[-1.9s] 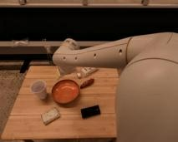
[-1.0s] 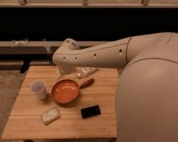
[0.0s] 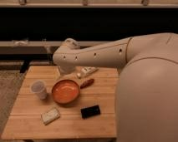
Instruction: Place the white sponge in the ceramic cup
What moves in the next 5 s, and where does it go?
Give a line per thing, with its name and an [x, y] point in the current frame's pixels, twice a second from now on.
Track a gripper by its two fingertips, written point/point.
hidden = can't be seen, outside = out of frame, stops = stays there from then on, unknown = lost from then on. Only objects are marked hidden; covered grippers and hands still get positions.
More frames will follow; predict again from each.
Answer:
white sponge: [51, 116] [51, 116] [51, 116] [51, 116] [51, 116] [51, 116] [51, 115] [50, 114] [44, 124] [41, 129] [41, 129]
robot's right gripper: [57, 79]/[75, 71] [49, 93]/[62, 77] [42, 112]/[48, 91] [44, 121]/[48, 100] [45, 123]/[50, 103] [45, 126]/[49, 106] [45, 124]/[48, 110] [45, 116]/[45, 113] [42, 105]/[43, 104] [42, 96]/[44, 93] [37, 113]/[44, 97]

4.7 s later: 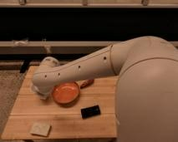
white sponge: [41, 129] [41, 129] [41, 129] [41, 129] [41, 129] [41, 129] [41, 129] [41, 129] [40, 131] [39, 134] [38, 134]
robot's right gripper: [41, 101]/[44, 93] [35, 120]/[44, 99] [35, 123]/[47, 102] [35, 124]/[46, 102] [32, 125]/[43, 104] [20, 140]/[31, 116] outside/[33, 122] outside/[38, 122] [31, 140]/[37, 127] [33, 135]/[34, 133] [33, 134]/[33, 132]

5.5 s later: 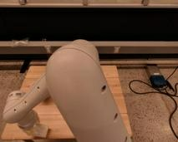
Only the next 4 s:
white sponge: [38, 131] [38, 124] [38, 113] [43, 96] [40, 88] [38, 82] [37, 79] [36, 81] [36, 83]
robot's right gripper: [33, 130]/[34, 129] [33, 124]/[34, 123] [31, 112]/[32, 110] [35, 95]/[36, 93] [32, 83]/[33, 82] [32, 78]/[33, 77] [31, 76]/[32, 75] [27, 80]/[32, 74] [23, 87]/[35, 72]

